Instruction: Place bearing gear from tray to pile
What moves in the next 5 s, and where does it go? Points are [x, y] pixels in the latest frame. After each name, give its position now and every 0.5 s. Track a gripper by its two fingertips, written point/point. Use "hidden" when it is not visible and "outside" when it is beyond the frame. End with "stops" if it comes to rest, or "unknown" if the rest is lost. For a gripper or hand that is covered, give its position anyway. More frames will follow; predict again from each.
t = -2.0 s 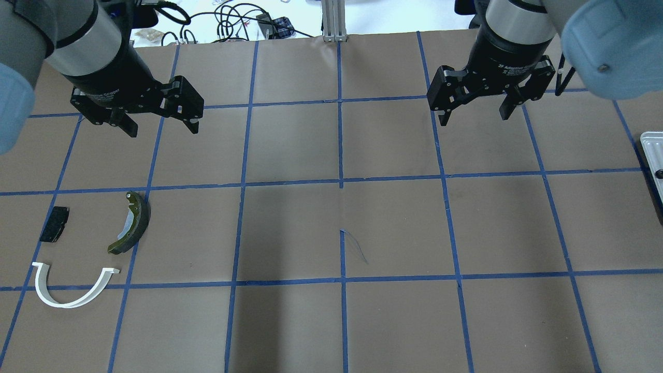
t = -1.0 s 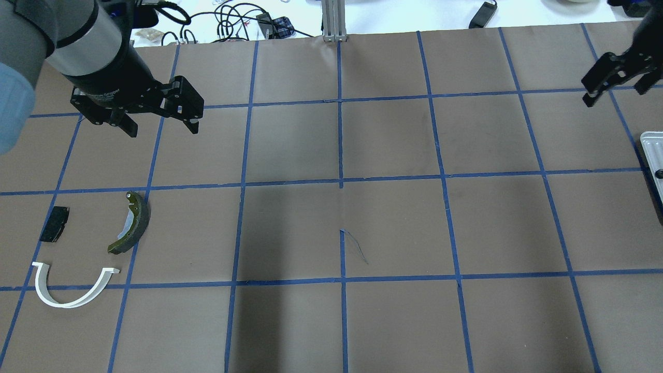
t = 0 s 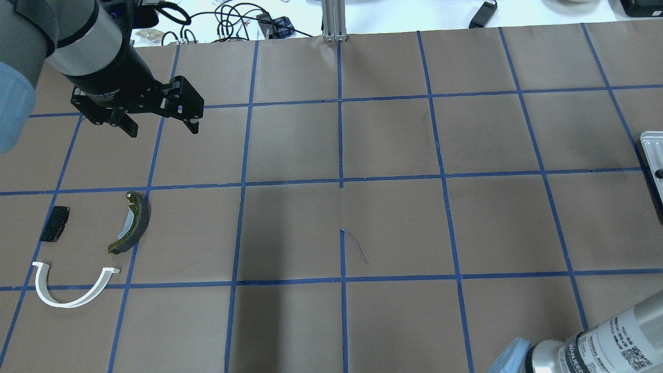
small black bearing gear: hidden hidden hidden hidden hidden hidden [589, 108] [432, 127] [347, 165] [331, 181] [315, 197]
robot's left gripper: [142, 134]/[197, 130] [142, 134]/[197, 130] [142, 134]/[197, 130] [141, 134]/[197, 130] [141, 134]/[196, 130] [141, 133]/[196, 129] [141, 134]/[196, 130] [141, 134]/[196, 130] [144, 135]/[198, 131] [169, 152]/[217, 148] [208, 192]/[246, 189]
robot's right gripper: outside outside outside outside outside outside [585, 100]/[596, 98] [426, 120]/[437, 118] [331, 177]/[341, 176] [309, 201]/[319, 199] [337, 165]/[368, 159]

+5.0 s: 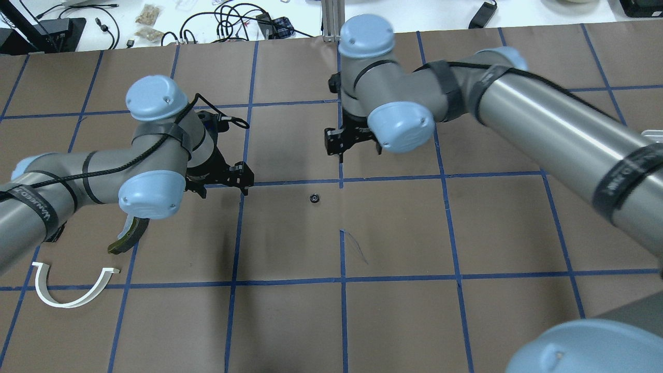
small black bearing gear: [314, 198] [314, 198] [314, 198] [314, 198] [314, 198] [313, 197] [275, 188] [207, 174] [142, 187] [117, 200] [104, 218]
small black bearing gear: hidden [659, 173] [659, 173] [659, 173] [659, 173] [659, 173] [659, 172] [660, 169] hidden hidden [446, 152]
robot's left gripper: [209, 194]/[247, 191] [259, 204]/[295, 197] [303, 211]/[337, 203] [304, 205]/[339, 198] [305, 203]/[338, 197] [316, 200]/[327, 198] [295, 181]/[306, 180] [212, 175]/[224, 176] [122, 191]/[133, 194] [99, 206]/[110, 210] [92, 204]/[116, 213]
robot's right gripper: [343, 161]/[376, 154] [472, 125]/[507, 111] [603, 132]/[630, 112] outside outside outside outside/[661, 150] outside [657, 161]/[658, 153] [564, 145]/[570, 138] [451, 154]/[459, 149]

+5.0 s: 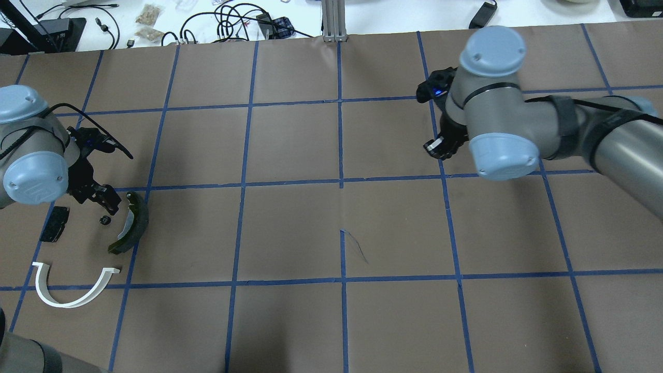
small black bearing gear: [432, 153] hidden hidden [320, 210] [320, 210] [320, 210] [308, 207] [265, 197] [223, 187] [169, 185] [101, 199]
robot's left gripper: [91, 203]/[117, 212] [96, 194]/[128, 205] [132, 188]/[166, 196] [178, 195]/[214, 196] [263, 198]/[299, 195] [304, 210]/[339, 205] [310, 210]/[338, 207] [317, 206]/[329, 205] [260, 180]/[272, 180] [161, 180]/[173, 183] [104, 198]/[115, 201]
robot's right gripper: [444, 156]/[452, 151] [363, 188]/[372, 185] [323, 206]/[333, 204] [333, 171]/[369, 165] [415, 122]/[461, 115] [459, 121]/[515, 114] [470, 120]/[526, 115] [478, 116]/[535, 112] [468, 116]/[526, 116] [461, 120]/[519, 120] [462, 119]/[520, 117]

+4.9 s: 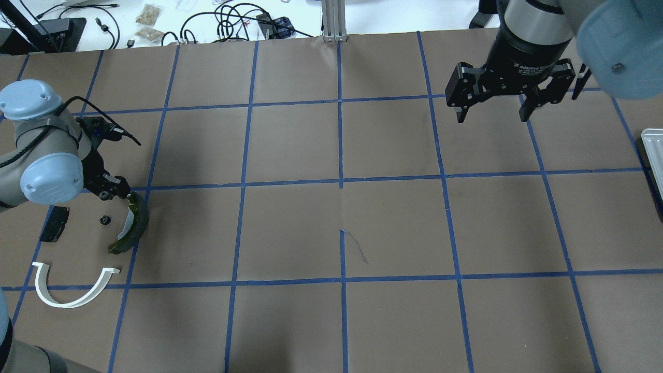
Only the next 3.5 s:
small black bearing gear: [106, 197] [86, 207] [82, 217] [85, 224] stops
robot's left gripper: [109, 195]/[121, 198] [85, 207]/[97, 209] [80, 213]/[93, 215] [67, 207]/[102, 212] [83, 174]/[122, 177] [136, 139]/[185, 134] [148, 139]/[202, 138] [143, 134]/[198, 133]

